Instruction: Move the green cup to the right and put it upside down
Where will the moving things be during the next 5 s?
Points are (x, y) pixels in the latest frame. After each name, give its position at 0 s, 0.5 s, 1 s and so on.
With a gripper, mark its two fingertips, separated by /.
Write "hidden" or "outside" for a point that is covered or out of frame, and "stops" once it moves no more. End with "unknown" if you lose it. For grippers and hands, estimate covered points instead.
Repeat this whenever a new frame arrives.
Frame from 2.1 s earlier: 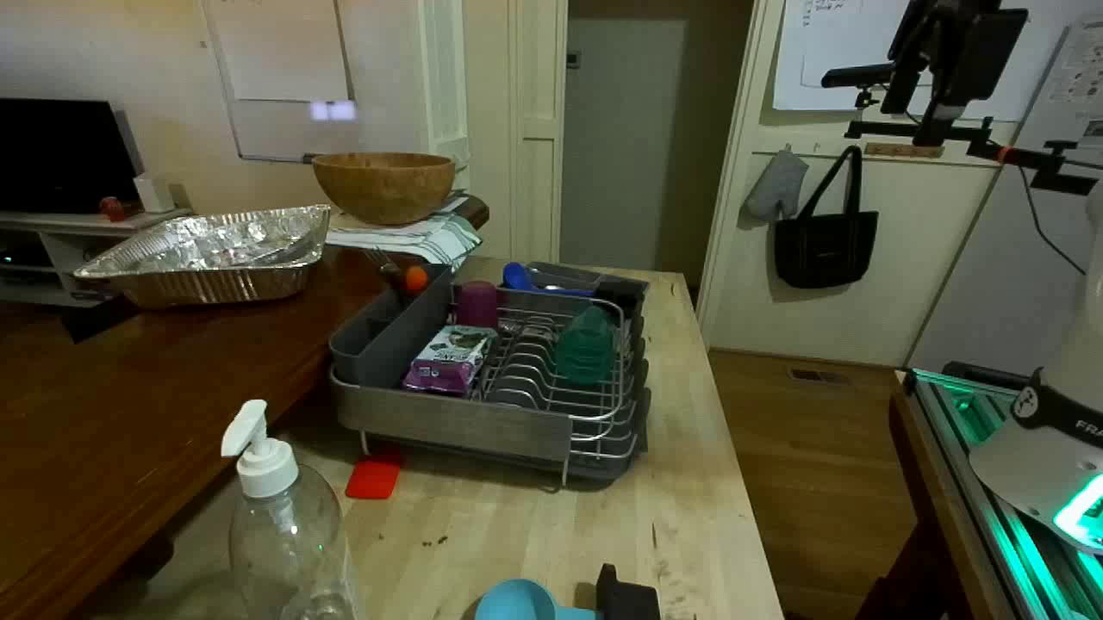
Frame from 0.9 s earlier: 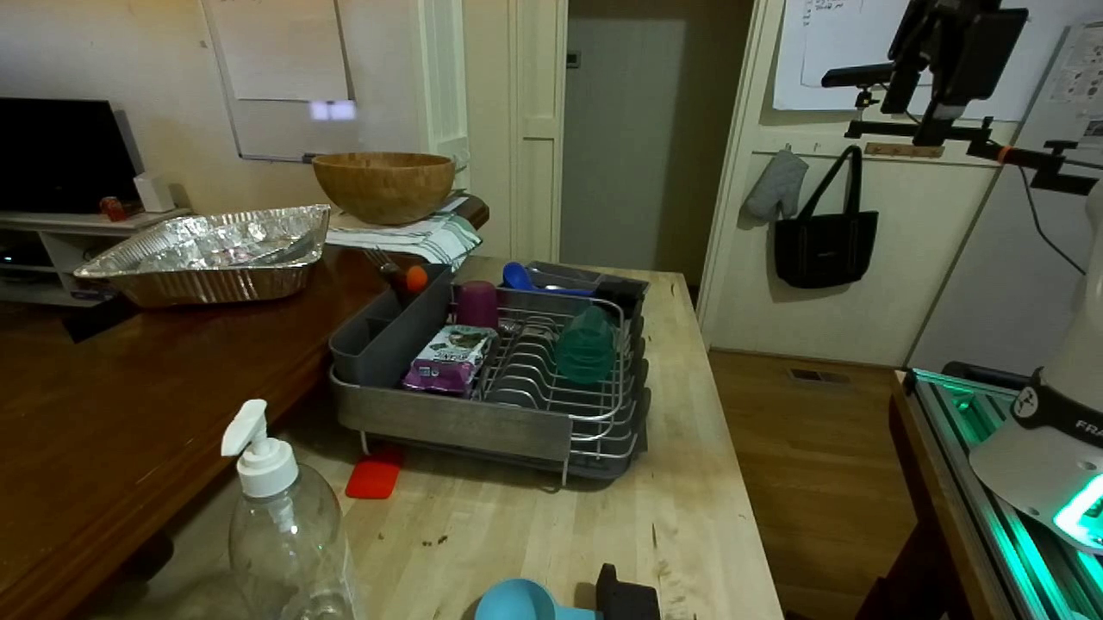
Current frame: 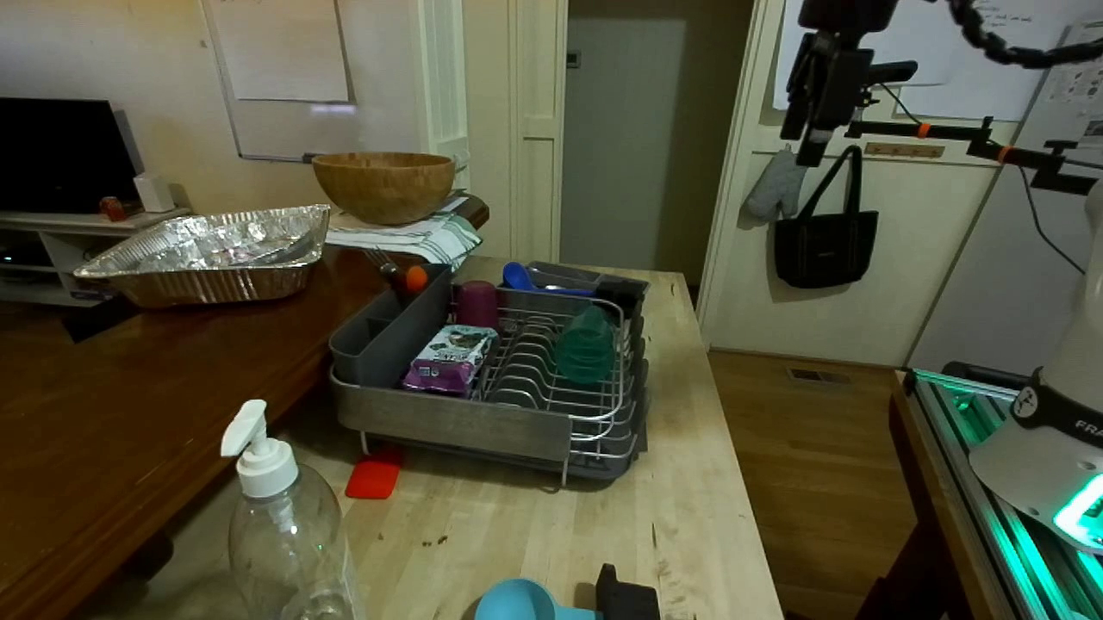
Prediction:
gripper: (784, 141)/(801, 167) (693, 165)/(702, 190) (682, 164)/(688, 189) (632, 186)/(626, 209) (604, 237)/(588, 269) (610, 247)/(586, 279) (621, 215)/(584, 235) (609, 213)/(564, 220) (592, 211)/(544, 212) (597, 226)/(547, 227) (613, 273)/(559, 271)

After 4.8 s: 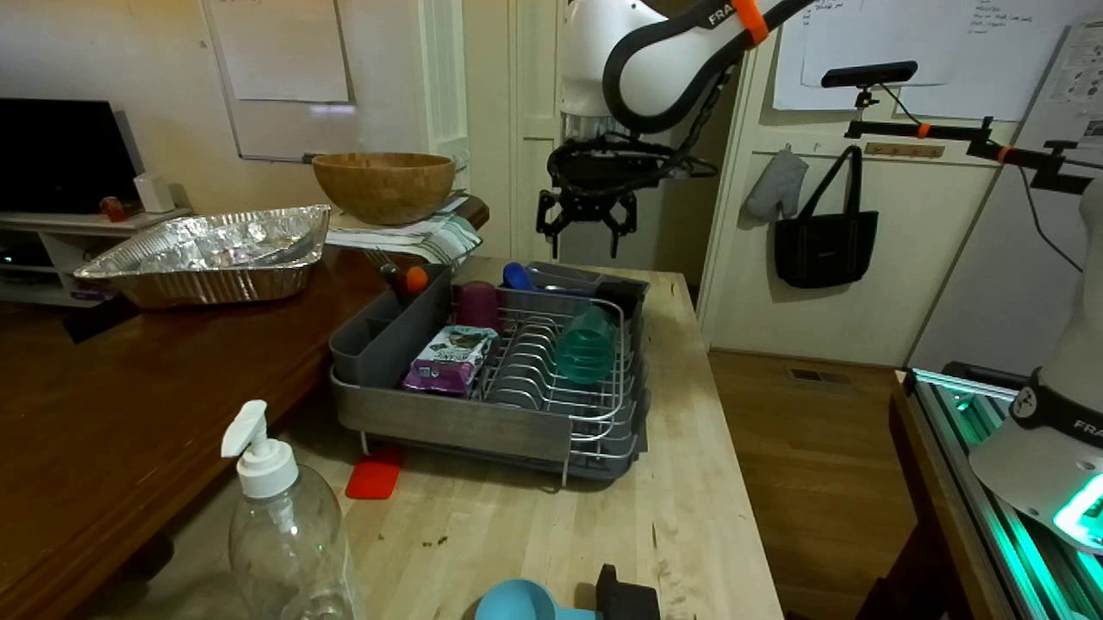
green translucent cup: (586, 346) (586, 346) (586, 346) (586, 346) (583, 345) (577, 341) (569, 323) (562, 320) (562, 355) hidden hidden
gripper: (610, 255)/(557, 256) (610, 284)/(556, 281) (605, 291)/(552, 285) (604, 309)/(553, 305) (603, 324)/(552, 321) (595, 331)/(554, 329) (580, 296)/(538, 297) (567, 279)/(521, 278) (587, 301)/(537, 289) (622, 292)/(566, 272) (592, 282)/(538, 265)

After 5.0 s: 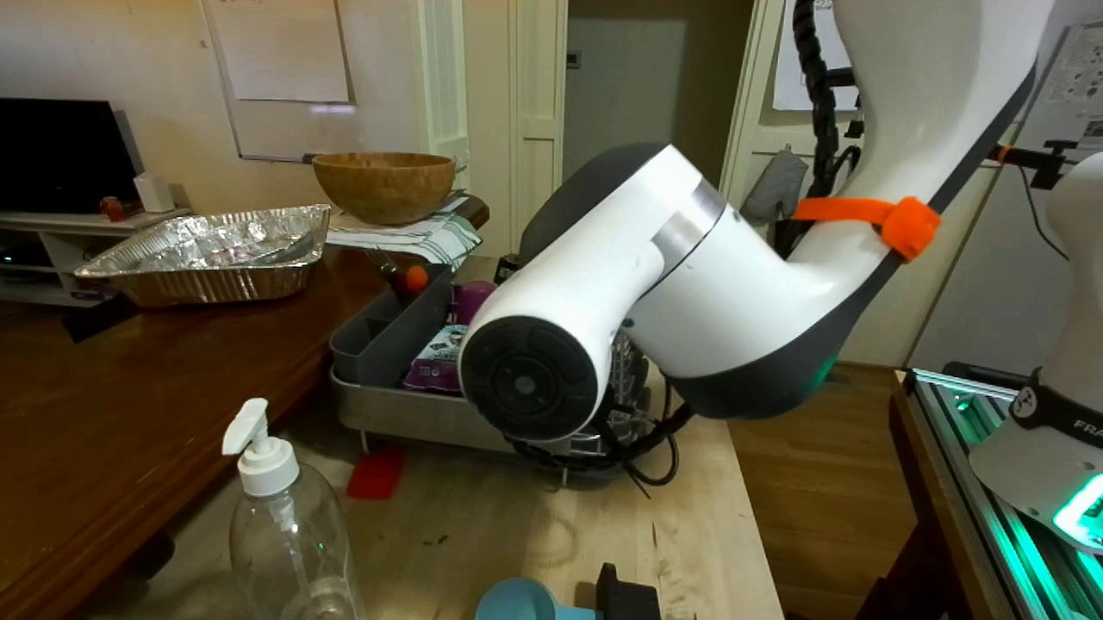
gripper: (592, 282)/(538, 265) (600, 312)/(544, 299) (601, 322)/(545, 314) (604, 334)/(536, 326) (605, 302)/(532, 285) (596, 267)/(529, 237) (560, 283)/(500, 255) (562, 320)/(507, 293) (577, 331)/(522, 306) (595, 313)/(542, 296) (599, 331)/(544, 319)

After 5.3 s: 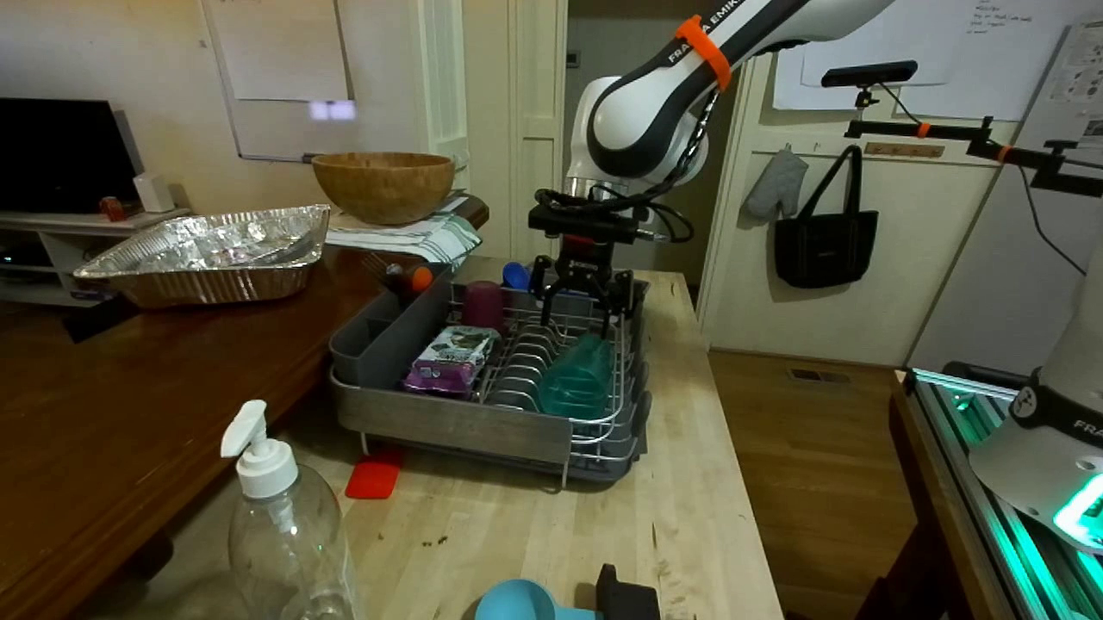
green translucent cup: (577, 377) (578, 378) (577, 378) (571, 368) (561, 346) (552, 325) (545, 311) (543, 308) (537, 293) (535, 280) (540, 289)
gripper: (603, 338)/(548, 327) (616, 346)/(561, 338) (614, 358)/(567, 354) (606, 347)/(564, 343) (587, 329)/(539, 327) (569, 291)/(522, 295) (547, 255)/(504, 265) (567, 283)/(518, 276) (559, 238)/(514, 233) (560, 228)/(516, 218) (568, 239)/(525, 235)

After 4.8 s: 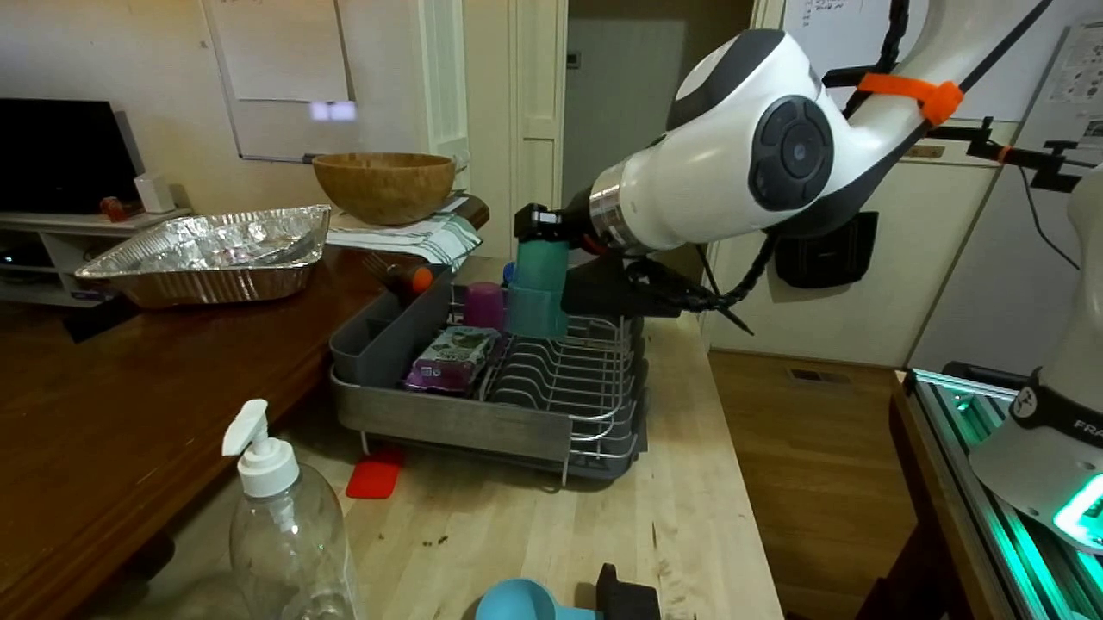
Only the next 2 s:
green translucent cup: (538, 288) (544, 290) (546, 296) (546, 305) (549, 323)

